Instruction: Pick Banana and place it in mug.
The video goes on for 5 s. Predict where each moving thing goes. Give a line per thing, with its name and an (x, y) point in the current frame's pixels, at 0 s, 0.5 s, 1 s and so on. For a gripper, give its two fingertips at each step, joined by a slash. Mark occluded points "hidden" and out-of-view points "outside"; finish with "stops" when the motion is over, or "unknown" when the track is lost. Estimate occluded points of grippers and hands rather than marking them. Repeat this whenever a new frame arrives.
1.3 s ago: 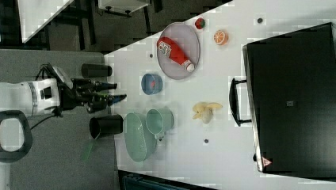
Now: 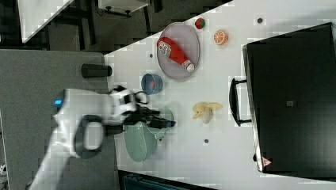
peeled plush banana: (205, 112) (205, 112) (206, 113) (207, 115) (206, 114) (192, 117) (167, 123) (141, 128) (129, 129) (134, 124) (148, 122)
black robot gripper: (175, 123)/(160, 113) (192, 112)/(183, 108) (205, 109)/(199, 107) (216, 111)/(211, 109) (213, 111)/(208, 108) (198, 113)/(194, 111) (172, 119)/(169, 117) (147, 125)/(144, 122) (135, 126)/(132, 124) (140, 124)/(137, 122) (153, 127)/(149, 125)

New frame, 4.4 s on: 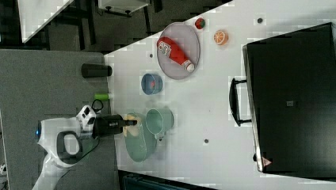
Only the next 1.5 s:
peeled plush banana: (131, 125) (145, 122) (158, 120) (158, 120)
black robot gripper: (137, 123)/(134, 121) (150, 127)/(146, 125) (160, 129)/(155, 126) (137, 116)/(124, 113)

